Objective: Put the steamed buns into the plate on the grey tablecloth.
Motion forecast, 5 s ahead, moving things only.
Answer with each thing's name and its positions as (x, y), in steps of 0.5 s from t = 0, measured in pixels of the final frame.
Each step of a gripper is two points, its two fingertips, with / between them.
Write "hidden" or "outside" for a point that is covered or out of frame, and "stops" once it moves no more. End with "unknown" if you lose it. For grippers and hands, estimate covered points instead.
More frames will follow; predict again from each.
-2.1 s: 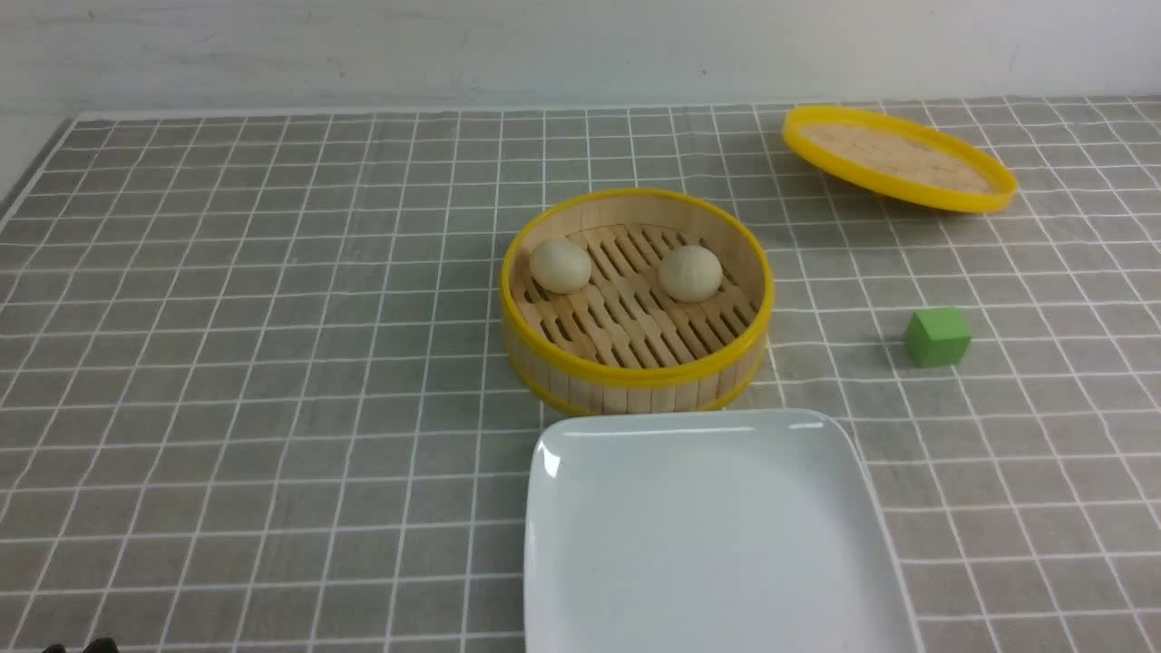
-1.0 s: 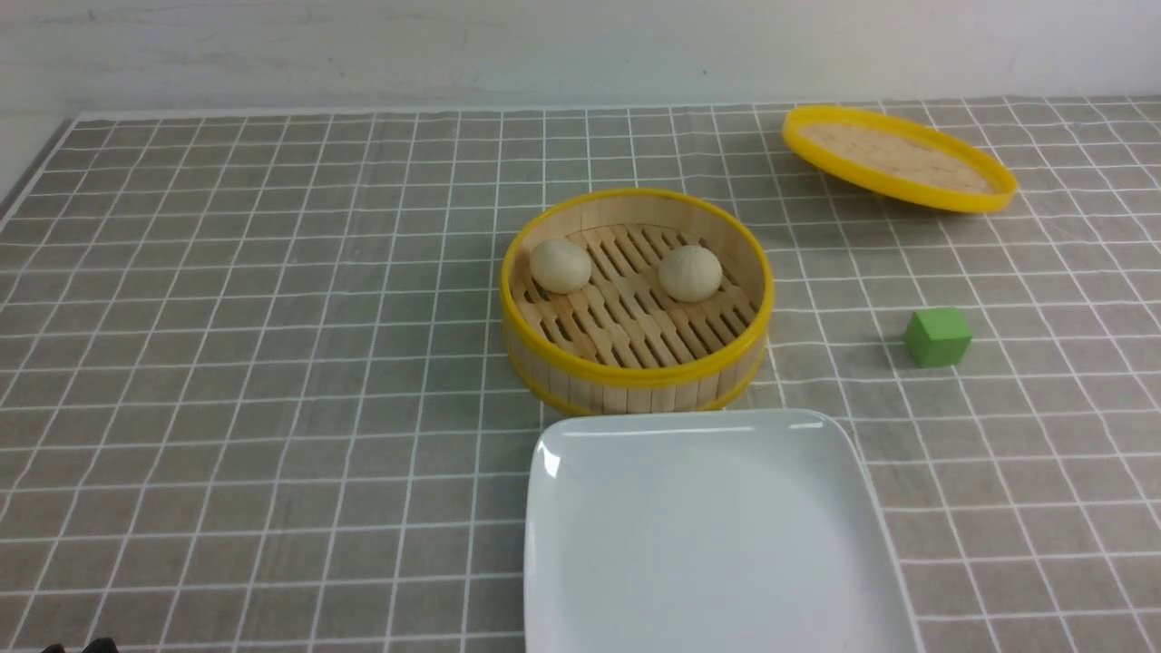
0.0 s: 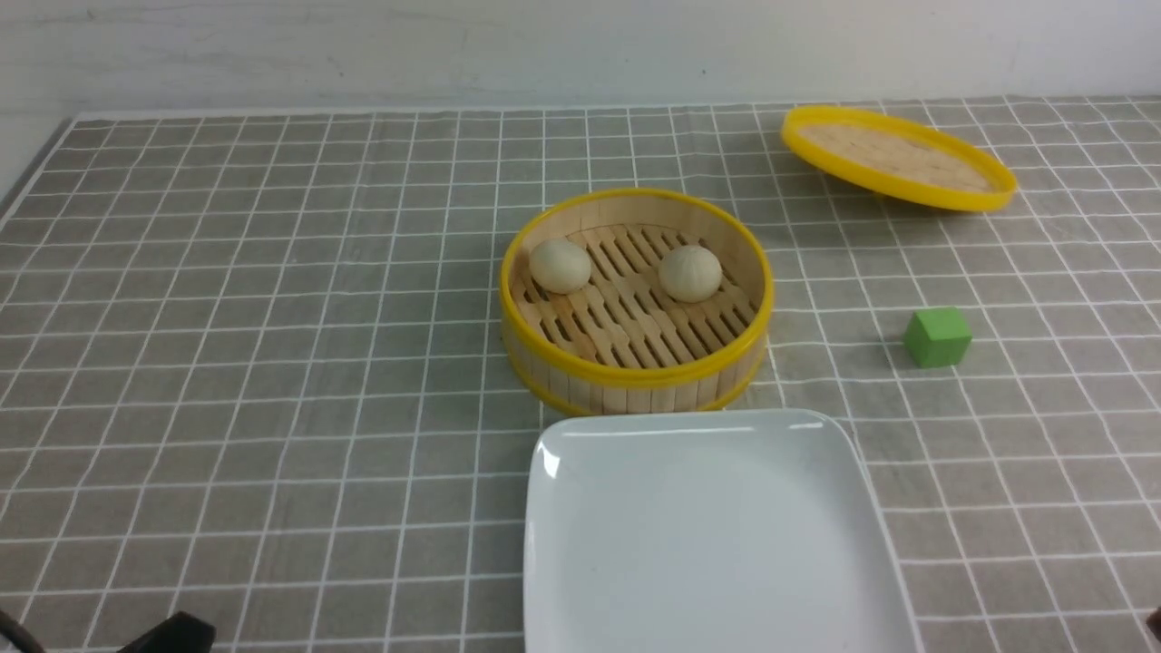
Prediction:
pale steamed bun: (689, 272) (689, 272) (689, 272) (689, 272) (693, 273) (755, 274) (798, 443) (795, 560) stops
pale steamed bun: (561, 265) (561, 265) (561, 265) (561, 265) (561, 265) (561, 265) (561, 265) (561, 265) (560, 264) (562, 245) (570, 201)
robot's left gripper: outside/(194, 632) (115, 561)/(116, 557) (86, 564)/(87, 563) (254, 503)/(257, 503) (253, 506)/(259, 504) (251, 502)/(260, 500) (249, 498)/(262, 494) (311, 313)/(360, 293) (501, 209)/(557, 214) (544, 259)/(587, 269) (567, 206)/(570, 207)
robot's right gripper: (1159, 617)/outside outside (1126, 543)/(1132, 543) (785, 304)/(820, 298) (666, 269)/(697, 254) (741, 186)/(745, 185) (789, 493)/(813, 488) (843, 481)/(904, 457) (1070, 513)/(1071, 513) (1122, 577)/(1122, 577) (1129, 545)/(1130, 545)

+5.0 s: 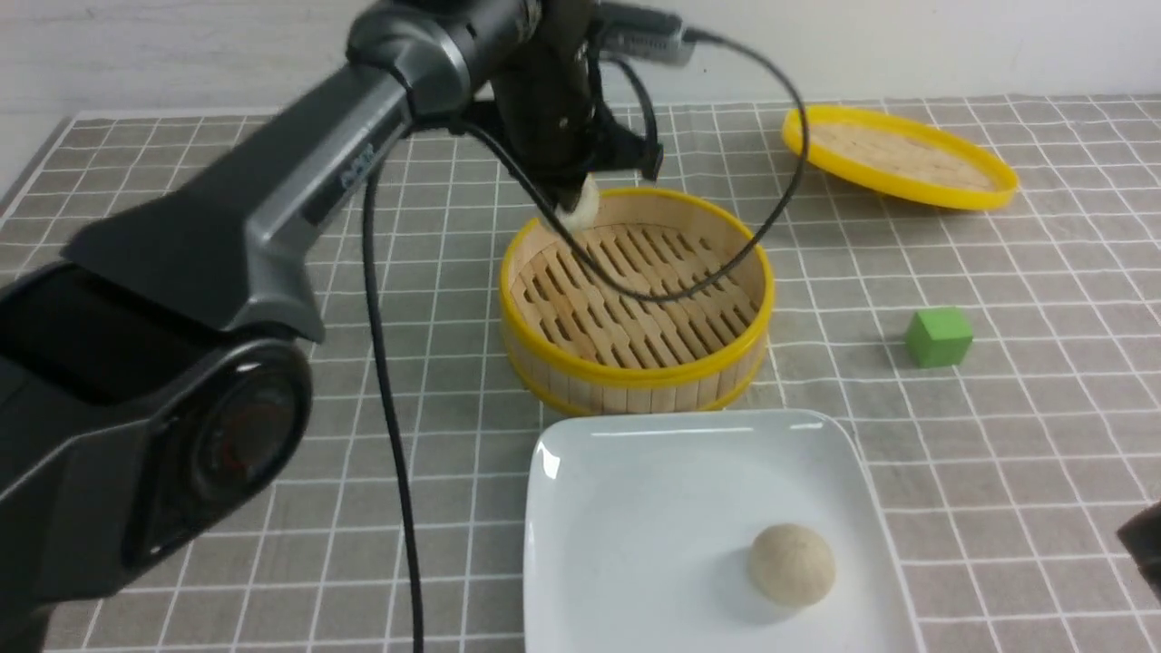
pale steamed bun: (570, 201) (615, 455) (636, 518) (642, 525) stops
robot's left gripper: (567, 206)/(570, 207) (614, 396)/(617, 398) (622, 508)/(652, 516) (625, 449)/(694, 468) (625, 434)/(695, 453) (628, 430)/(683, 444) (645, 408)/(645, 408) (549, 281)/(550, 281) (315, 264)/(316, 264) (447, 454)/(449, 455) (412, 476)/(416, 477)
robot's right gripper: (1129, 545)/(1130, 545) outside outside outside outside outside outside outside outside stops

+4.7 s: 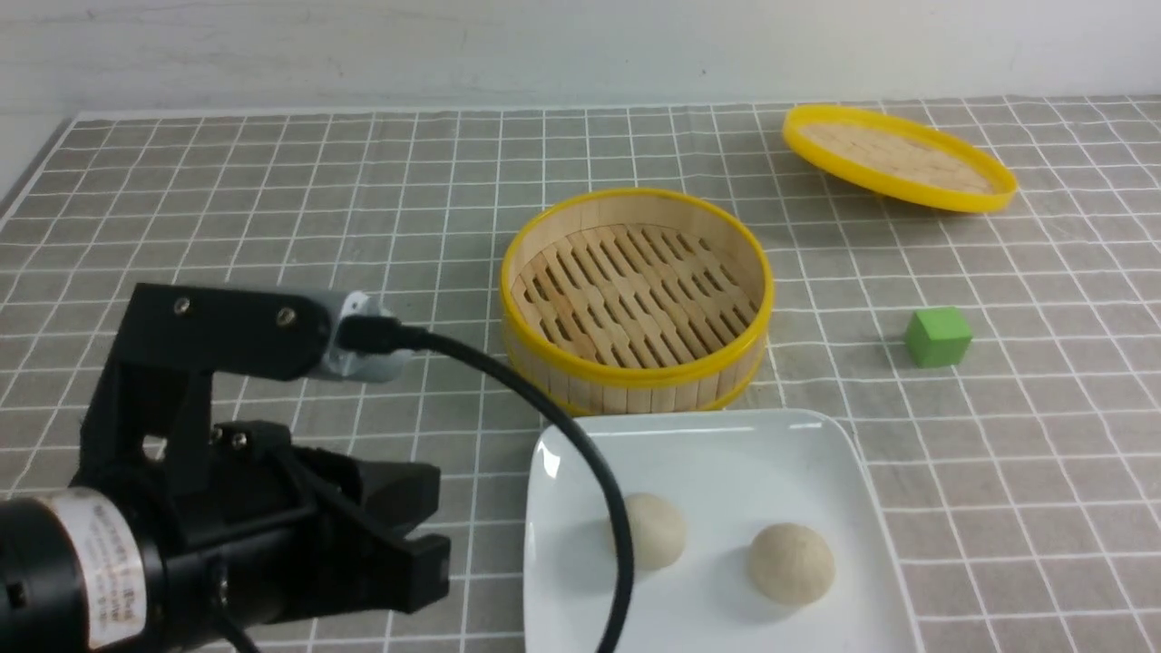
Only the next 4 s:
robot's left gripper: (426, 485)/(429, 485) (291, 476)/(297, 477) outside outside outside outside outside outside outside

